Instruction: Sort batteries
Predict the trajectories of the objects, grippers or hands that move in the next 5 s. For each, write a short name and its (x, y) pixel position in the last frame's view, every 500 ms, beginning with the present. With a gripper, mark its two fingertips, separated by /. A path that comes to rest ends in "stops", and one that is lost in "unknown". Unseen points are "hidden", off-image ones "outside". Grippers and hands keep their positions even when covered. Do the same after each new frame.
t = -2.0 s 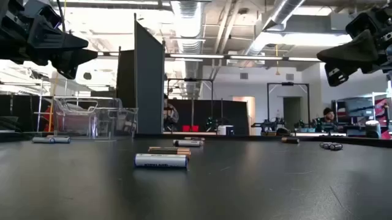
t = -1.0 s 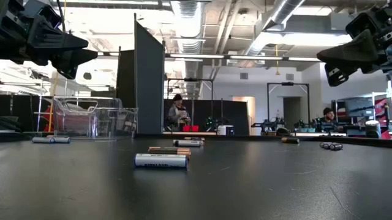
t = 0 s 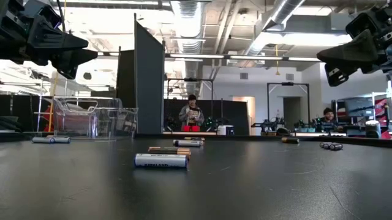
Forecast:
left gripper: (88, 43)/(98, 54) (89, 42)/(98, 54) (94, 35)/(99, 54) (100, 31)/(103, 46) (100, 21)/(108, 20) (92, 32)/(102, 28) (80, 56)/(90, 56) (75, 79)/(86, 79) (70, 101)/(82, 101) (67, 117)/(76, 117) (68, 123)/(71, 122)

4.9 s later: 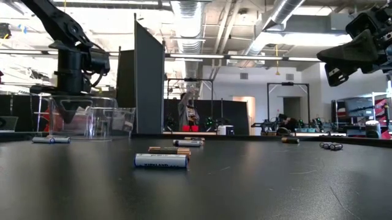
clear plastic divided bin: (91, 118) (100, 116) (114, 115) (129, 113) (138, 119) (139, 119) (140, 118) stops
left gripper: (67, 123)/(69, 123) (77, 118)/(79, 117) (89, 116)/(92, 116) (104, 117)/(106, 117) (113, 125)/(117, 124) (113, 123)/(118, 123) (114, 114)/(123, 113) (112, 88)/(121, 87) (103, 63)/(110, 61) (92, 60)/(96, 58) (81, 69)/(84, 68)

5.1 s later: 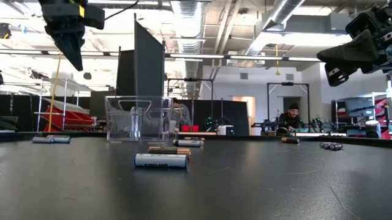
left gripper: (80, 71)/(83, 69) (71, 90)/(74, 88) (75, 94)/(79, 93) (73, 95)/(78, 94) (58, 105)/(65, 105) (55, 118)/(62, 118) (52, 131)/(59, 131) (62, 117)/(68, 117) (71, 103)/(66, 101) (61, 91)/(52, 94) (23, 116)/(12, 116)

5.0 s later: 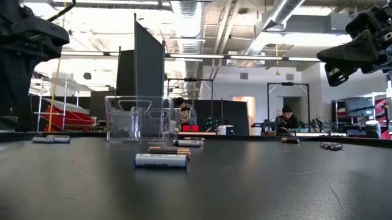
small black and copper battery: (166, 149) (166, 149) (166, 149) (166, 149) (166, 149) (166, 149) (166, 149) (167, 150) (174, 152) stops
left gripper: (23, 116)/(12, 116) (26, 107)/(16, 107) (38, 100)/(29, 104) (64, 95)/(52, 102) (100, 93)/(83, 100) (152, 104)/(144, 106) (174, 125)/(168, 127) (163, 148)/(158, 146) (178, 138)/(173, 139) (187, 125)/(183, 125) (173, 135)/(175, 132)

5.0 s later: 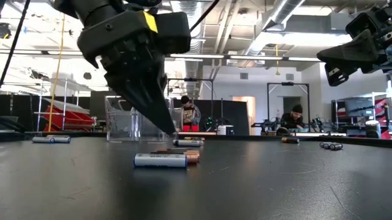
small black and copper battery: (173, 151) (173, 150) (173, 150) (173, 150) (173, 151) (173, 151) (181, 143) (188, 135) (180, 62) (172, 73) (163, 104)
left gripper: (173, 135)/(175, 132) (171, 141)/(174, 138) (168, 147)/(172, 144) (183, 135)/(181, 136) (168, 153)/(166, 151) (171, 152)/(171, 150) (181, 145)/(180, 143) (191, 138)/(189, 136) (184, 65)/(180, 63) (175, 75)/(171, 74) (165, 106)/(162, 105)

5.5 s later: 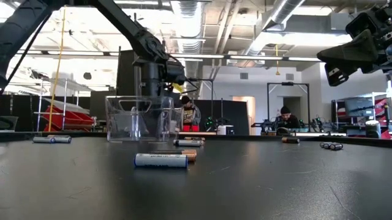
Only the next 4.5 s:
left gripper: (155, 137)/(153, 136) (156, 133)/(152, 132) (156, 107)/(153, 105) (150, 50)/(155, 45) (173, 46)/(173, 49) (190, 46)/(186, 56) (183, 65)/(177, 76) (176, 90)/(169, 101) (190, 127)/(180, 135) (185, 145)/(181, 151)

